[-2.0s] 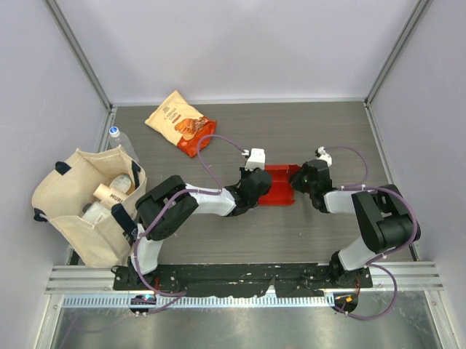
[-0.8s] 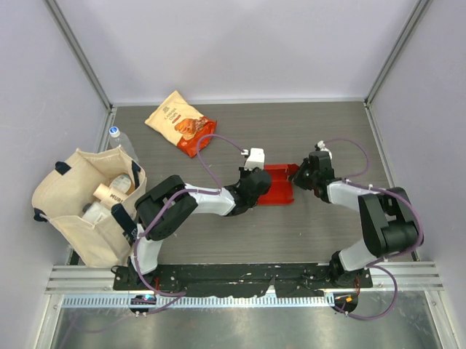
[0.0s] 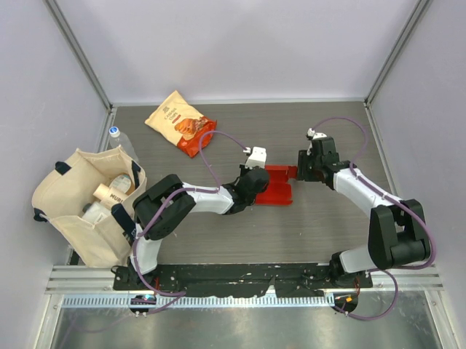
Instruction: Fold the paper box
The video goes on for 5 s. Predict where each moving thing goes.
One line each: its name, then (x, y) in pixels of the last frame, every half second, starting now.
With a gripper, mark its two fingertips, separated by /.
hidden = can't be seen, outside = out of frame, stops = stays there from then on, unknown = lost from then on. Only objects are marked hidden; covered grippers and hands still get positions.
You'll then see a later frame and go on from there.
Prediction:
robot's right gripper: (297, 175)/(306, 176) (294, 173)/(303, 172) (294, 173)/(295, 173) (287, 177)/(287, 177) (285, 182)/(296, 184) (313, 168)/(321, 169) (293, 177)/(299, 176) (284, 175)/(290, 173) (284, 173)/(295, 172) (299, 181)/(310, 180) (289, 175)/(298, 173)

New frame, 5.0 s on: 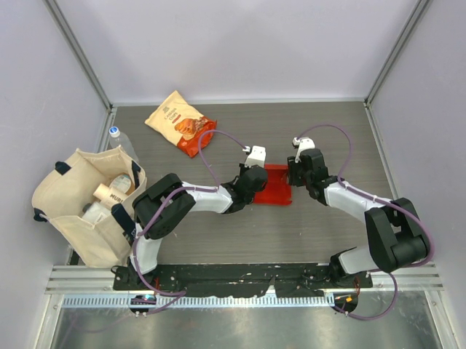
robot's right gripper: (289, 175)/(297, 174) (287, 179)/(295, 177) (285, 182)/(293, 180) (282, 185)/(290, 183) (291, 174)/(301, 174) (290, 180)/(299, 179) (281, 176)/(289, 174) (285, 170)/(285, 170) (285, 165)/(285, 165) (281, 175)/(294, 177) (289, 189)/(301, 194)

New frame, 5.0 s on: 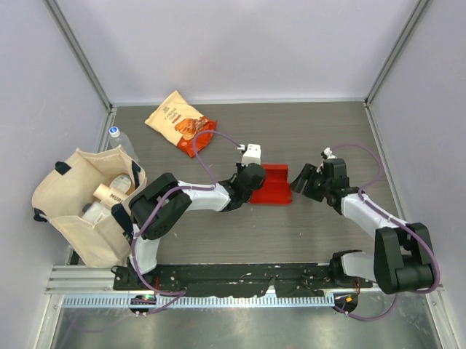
robot's left gripper: (253, 172)/(254, 172) (253, 172)/(255, 172) (254, 172)/(255, 172) (253, 172)/(254, 172) (253, 171)/(254, 171) (253, 172)/(254, 172) (254, 172)/(255, 172) (245, 181)/(265, 194) (241, 170)/(258, 178) (248, 175)/(260, 182) (250, 174)/(260, 181)
robot's right gripper: (289, 187)/(302, 192) (289, 186)/(299, 190) (286, 173)/(294, 174) (287, 170)/(287, 170) (282, 176)/(296, 178) (289, 200)/(298, 203) (284, 196)/(286, 198) (285, 190)/(286, 190) (288, 192)/(288, 192) (291, 192)/(297, 199) (282, 181)/(293, 181)

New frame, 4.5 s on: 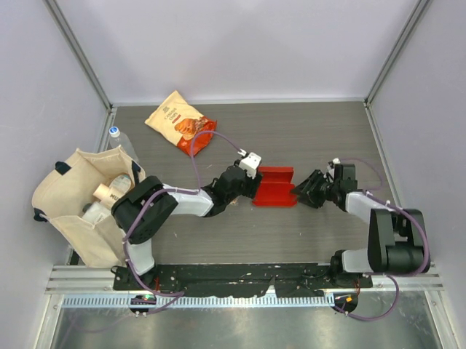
red paper box: (275, 186) (275, 186) (275, 187) (274, 182) (272, 182) (271, 182) (264, 180) (268, 181) (269, 180) (273, 177) (268, 180)
robot's left gripper: (248, 175)/(260, 182) (250, 174)/(260, 181) (252, 174)/(260, 179) (252, 170)/(261, 174) (255, 163)/(257, 164) (253, 169)/(253, 169) (231, 172)/(245, 171) (237, 171)/(252, 173) (236, 190)/(255, 183) (256, 197)/(268, 189) (259, 188)/(260, 187)
robot's right gripper: (291, 192)/(298, 198) (282, 181)/(293, 182) (291, 175)/(300, 176) (292, 173)/(294, 174) (291, 170)/(292, 170) (287, 175)/(288, 176) (285, 173)/(286, 173) (287, 174)/(288, 174) (288, 178)/(289, 179) (292, 179)/(293, 180) (286, 181)/(294, 186)

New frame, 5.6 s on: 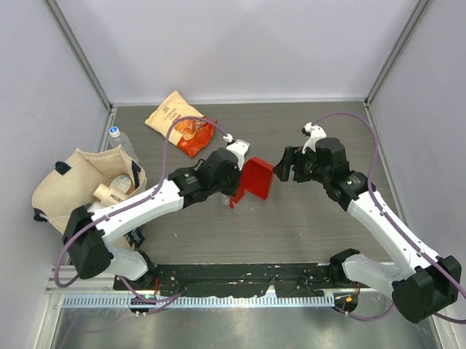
red paper box: (253, 180) (250, 203) (253, 215) (252, 198) (290, 172) (302, 174) (293, 177) (287, 174) (284, 175) (276, 182) (265, 181)
small clear plastic packet: (231, 199) hidden hidden (231, 199) (231, 199) (231, 199) hidden (230, 206) hidden (241, 182) (259, 191)
robot's left gripper: (239, 184)/(239, 185) (235, 200)/(236, 200) (239, 207)/(239, 207) (217, 178)/(231, 193) (199, 186)/(219, 187) (221, 189)/(238, 194) (225, 195)/(240, 200) (224, 199)/(241, 204) (230, 203)/(237, 205) (236, 183)/(241, 185) (258, 184)/(263, 187)
robot's right gripper: (274, 170)/(292, 168) (260, 176)/(270, 168) (249, 200)/(252, 192) (253, 183)/(253, 183) (319, 159)/(319, 159) (319, 167)/(319, 167) (309, 168)/(309, 168) (303, 165)/(303, 165) (302, 165)/(302, 165) (289, 172)/(289, 172) (278, 168)/(278, 168)

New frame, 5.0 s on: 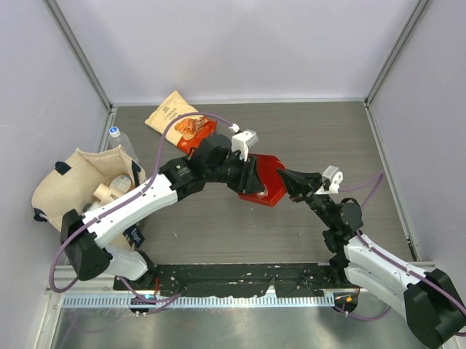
red paper box: (264, 180) (261, 182) (258, 193) (256, 198) (256, 195) (256, 195) (255, 198) (256, 201) (256, 201) (254, 200) (256, 197)
small clear plastic packet: (261, 192) (258, 190) (255, 202) (254, 208) (253, 204) (252, 201) (249, 203) stops
robot's left gripper: (257, 184)/(265, 188) (232, 166)/(248, 175) (252, 161)/(260, 182) (254, 178)/(254, 179) (251, 175)/(251, 175) (254, 181)/(254, 181) (255, 176)/(260, 188) (221, 167)/(236, 178) (221, 188)/(237, 196) (233, 184)/(240, 188) (235, 180)/(246, 186)
robot's right gripper: (279, 167)/(279, 167) (280, 170)/(280, 170) (274, 180)/(274, 180) (272, 183)/(272, 183) (271, 187)/(276, 180) (285, 182)/(300, 181) (292, 188)/(310, 192) (279, 193)/(293, 191) (271, 186)/(283, 181) (271, 185)/(275, 183) (274, 183)/(274, 183)

